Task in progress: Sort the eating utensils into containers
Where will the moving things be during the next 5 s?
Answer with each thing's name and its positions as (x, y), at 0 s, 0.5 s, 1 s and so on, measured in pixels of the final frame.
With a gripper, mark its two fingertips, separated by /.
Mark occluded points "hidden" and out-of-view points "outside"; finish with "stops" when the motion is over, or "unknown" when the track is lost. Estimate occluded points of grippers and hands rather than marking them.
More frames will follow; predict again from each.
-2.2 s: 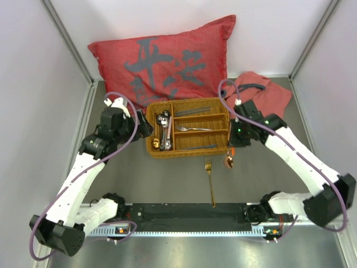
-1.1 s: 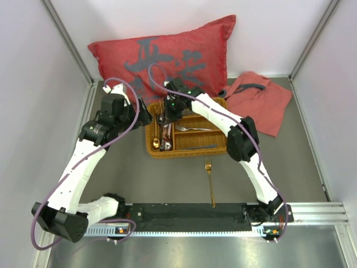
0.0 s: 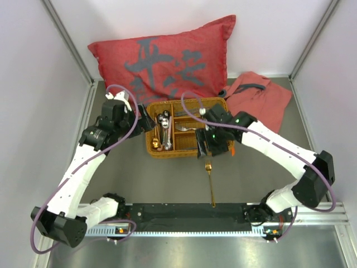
gold fork: (210, 183) (210, 183) (207, 183) (204, 183) (200, 172) (195, 142) (193, 123) (194, 122) (199, 126) stops
robot's left gripper: (138, 131)/(155, 124) (136, 135)/(154, 128) (134, 137)/(151, 130) (131, 142)/(149, 135) (132, 142)/(149, 135) (135, 132)/(152, 124) (142, 120)/(160, 113) (144, 117)/(162, 111) (145, 116)/(163, 109) (136, 121)/(153, 114) (133, 134)/(150, 130)
robot's right gripper: (199, 157)/(212, 155) (208, 180)/(217, 177) (210, 183)/(213, 182) (211, 186)/(211, 186) (193, 166)/(193, 166) (193, 135)/(193, 135) (192, 115)/(193, 115) (199, 124)/(199, 124) (200, 124)/(208, 108) (224, 102)/(244, 96) (228, 116)/(247, 116)

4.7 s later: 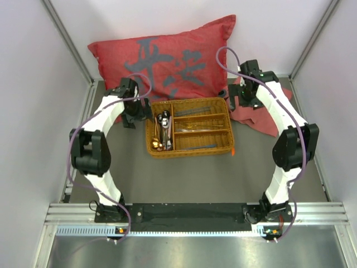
copper spoon: (158, 135) (156, 136) (149, 137) stops
gold fork: (199, 126) (197, 127) (191, 130) stops
orange plastic knife: (230, 137) (230, 137) (230, 137) (230, 137) (230, 137) (228, 126) (211, 121) (200, 135) (198, 144) (193, 148) (190, 148)
wicker cutlery tray: (189, 128) (186, 129) (178, 131) stops
robot's left gripper: (136, 128)/(152, 122) (127, 136)/(144, 131) (117, 139)/(134, 132) (120, 130)/(136, 122) (121, 130)/(137, 122) (123, 130)/(138, 121) (123, 130)/(139, 121) (124, 132)/(139, 123) (124, 133)/(139, 124) (124, 134)/(139, 125) (126, 131)/(141, 122)
robot's right gripper: (233, 111)/(252, 109) (225, 120)/(244, 121) (225, 126)/(240, 128) (228, 134)/(234, 134) (230, 136)/(231, 136) (228, 117)/(228, 117) (200, 113)/(201, 113) (198, 131)/(199, 131) (188, 140)/(189, 140) (184, 146)/(187, 141) (176, 141)/(186, 126)

